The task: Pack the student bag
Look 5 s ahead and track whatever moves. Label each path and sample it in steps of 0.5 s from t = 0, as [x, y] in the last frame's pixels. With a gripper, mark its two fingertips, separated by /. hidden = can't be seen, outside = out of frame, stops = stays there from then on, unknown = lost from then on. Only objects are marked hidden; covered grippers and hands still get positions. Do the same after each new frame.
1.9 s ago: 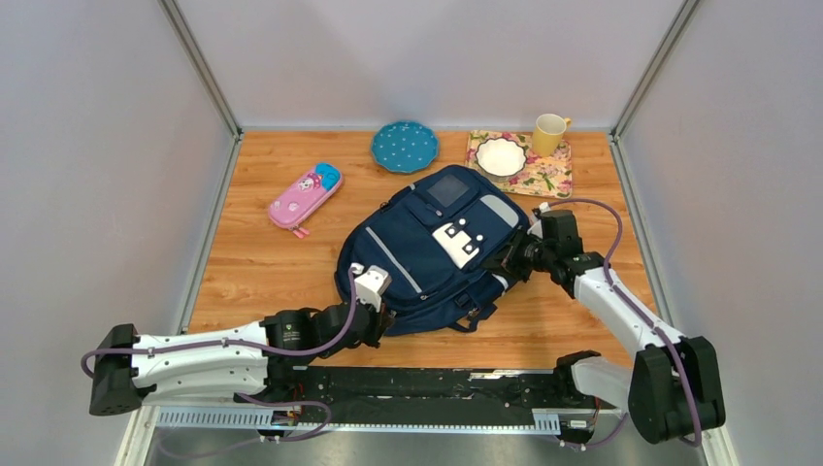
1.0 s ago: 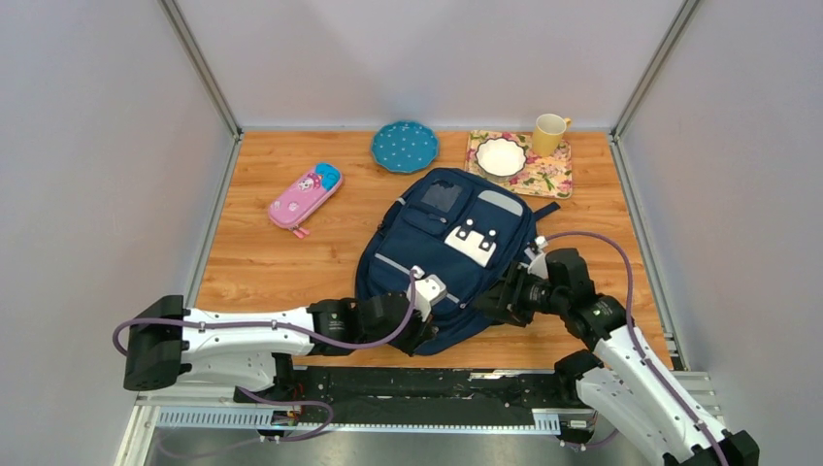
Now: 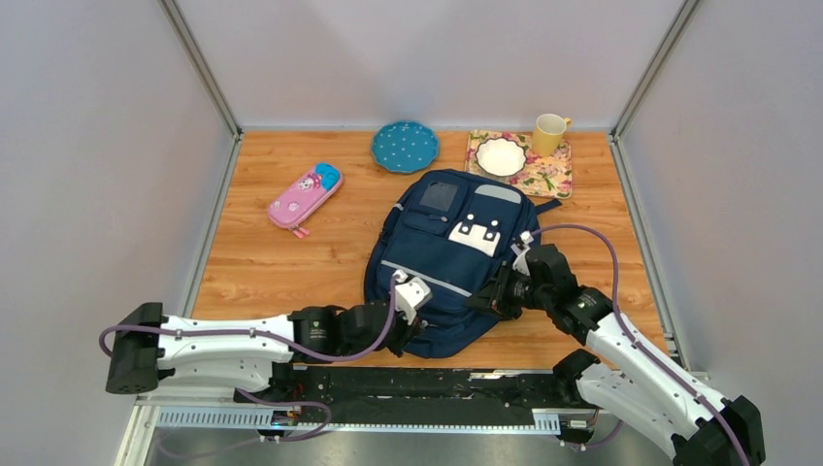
navy blue backpack: [450, 261] [450, 261] [450, 261] [450, 261] [450, 261] [450, 261] [450, 261] [452, 261] [445, 259] [428, 255] [432, 255]
robot's left gripper: [422, 328]/[422, 328] [393, 326]/[393, 326] [403, 333]/[403, 333] [403, 314]/[415, 327] [404, 312]/[417, 327] [409, 327]/[419, 340] [416, 330]/[416, 330] [392, 320]/[392, 320] [384, 325]/[384, 325] [406, 329]/[406, 329] [427, 324]/[427, 324]
robot's right gripper: [466, 303]/[469, 304] [470, 307]/[473, 308] [469, 305]/[472, 306] [468, 305]/[471, 306] [468, 305]/[471, 306] [468, 305]/[471, 306] [467, 304]/[470, 305] [468, 301]/[471, 302] [466, 297]/[469, 297] [464, 282]/[474, 283] [473, 301]/[489, 308]

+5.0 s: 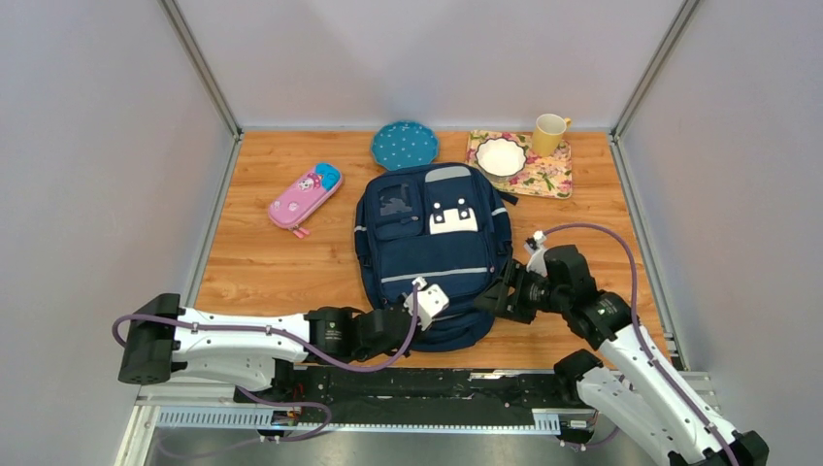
pink cartoon pencil case: [305, 196] [305, 196] [305, 196] [305, 196] [305, 196] [305, 196] [305, 196] [305, 196] [307, 197] [318, 212] [337, 258]
robot's left gripper: [427, 324]/[427, 324] [431, 326]/[431, 326] [417, 319]/[417, 319] [373, 298]/[373, 298] [364, 286]/[370, 290] [326, 273]/[355, 281] [279, 212]/[307, 210] [274, 187]/[298, 185] [282, 185]/[302, 183] [303, 222]/[317, 219] [323, 268]/[329, 267]
robot's right gripper: [472, 303]/[488, 311] [461, 306]/[469, 313] [467, 301]/[467, 301] [473, 296]/[473, 296] [470, 295]/[479, 299] [487, 273]/[503, 277] [479, 274]/[495, 278] [472, 275]/[488, 278] [462, 272]/[477, 275] stops

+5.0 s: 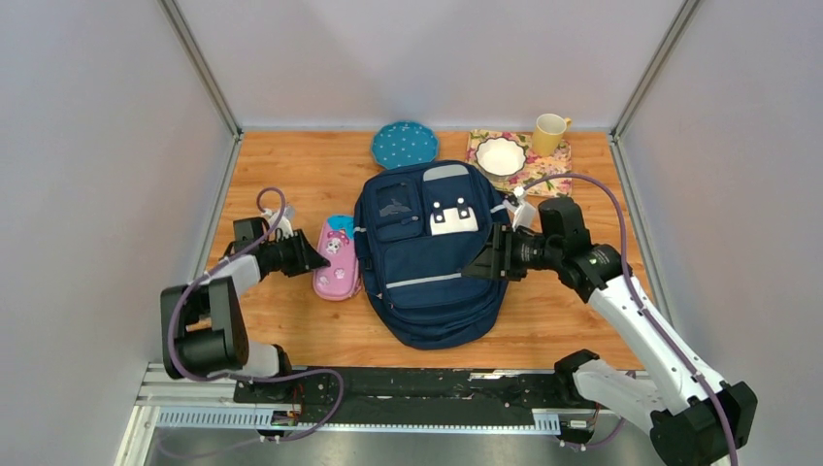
pink cartoon pencil case: [337, 257] [339, 269] [343, 277] [345, 276] [347, 275] [347, 269] [343, 246] [350, 229] [369, 235] [387, 241] [397, 245]
robot's left gripper: [323, 266]/[328, 264] [323, 282]/[330, 280] [329, 288]/[336, 285] [333, 282]/[342, 278] [335, 290]/[349, 284] [334, 288]/[343, 285] [313, 266]/[324, 264] [335, 245]/[341, 245] [351, 248]/[354, 249] [372, 260]/[374, 261] [381, 263]/[383, 265]
robot's right gripper: [463, 272]/[475, 273] [458, 284]/[471, 285] [449, 290]/[461, 291] [446, 290]/[458, 290] [445, 290]/[458, 291] [445, 290]/[458, 290] [444, 291]/[456, 292] [429, 294]/[443, 296] [409, 280]/[423, 284] [396, 262]/[408, 266] [393, 263]/[399, 265]

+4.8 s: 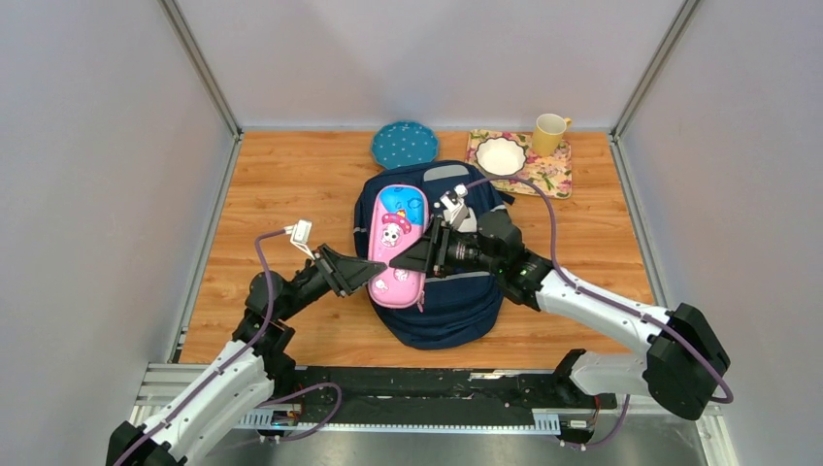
pink cartoon pencil case: [397, 246] [397, 243] [400, 244] [451, 245] [526, 246] [554, 254] [577, 260] [577, 260] [573, 263] [543, 276] [509, 289]
robot's left gripper: [381, 261]/[384, 262] [379, 258]/[381, 259] [379, 257]/[381, 259] [362, 258]/[375, 263] [416, 284]/[434, 309] [446, 277]/[456, 307] [458, 281]/[465, 309] [458, 279]/[463, 295] [460, 288]/[460, 288] [456, 265]/[456, 265] [450, 246]/[450, 246]
robot's right gripper: [391, 261]/[398, 264] [395, 261]/[401, 264] [393, 263]/[395, 264] [429, 263]/[432, 264] [521, 262]/[526, 264] [550, 276]/[556, 279] [555, 278]/[561, 281] [555, 278]/[561, 281] [555, 279]/[561, 282] [554, 283]/[560, 285] [499, 308]/[504, 310]

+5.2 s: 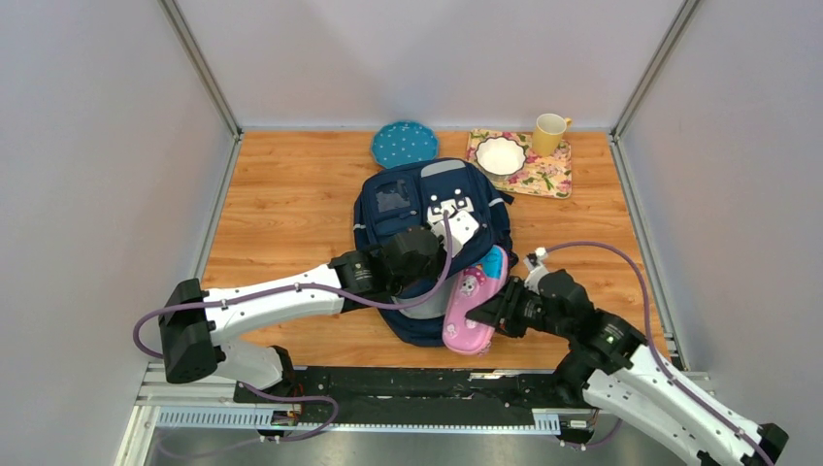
pink cartoon pencil case: [476, 299] [459, 263] [450, 252] [458, 266] [460, 270] [452, 258] hidden hidden hidden hidden hidden
robot's left gripper: [449, 245]/[449, 245] [448, 243]/[448, 243] [445, 243]/[445, 243] [444, 242]/[444, 242] [444, 243]/[444, 243] [445, 243]/[445, 243] [443, 243]/[443, 243] [441, 244]/[441, 244] [406, 254]/[427, 273] [341, 251]/[365, 254] [359, 256]/[374, 252]
robot's right gripper: [468, 315]/[472, 318] [445, 275]/[447, 279] [435, 258]/[441, 267] [444, 272]/[451, 280] [448, 279]/[460, 289] [445, 270]/[447, 273] [426, 243]/[433, 255] [447, 263]/[456, 273] [498, 282]/[511, 291] [489, 290]/[503, 299] [486, 292]/[500, 300]

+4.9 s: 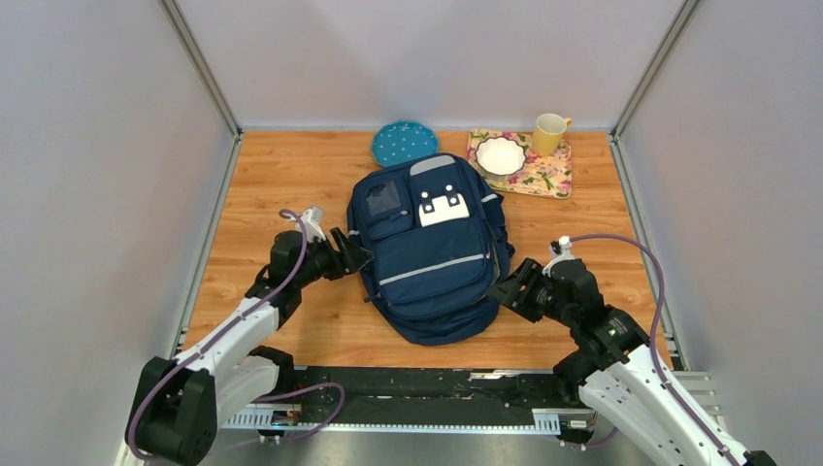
navy blue backpack: [428, 248] [428, 248] [428, 248] [428, 249] [419, 249] [396, 239] stops
robot's left gripper: [356, 259]/[372, 254] [363, 256]/[375, 250] [367, 259]/[376, 254] [374, 256]/[374, 256] [364, 261]/[364, 261] [363, 269]/[363, 269] [372, 275]/[372, 275] stops
robot's right gripper: [486, 291]/[500, 300] [486, 292]/[500, 300] [486, 292]/[499, 300] [488, 288]/[502, 297] [480, 277]/[493, 287] [463, 224]/[475, 231] [495, 210]/[512, 216] [440, 319]/[452, 318] [412, 316]/[422, 316] [406, 309]/[416, 309] [402, 305]/[408, 305]

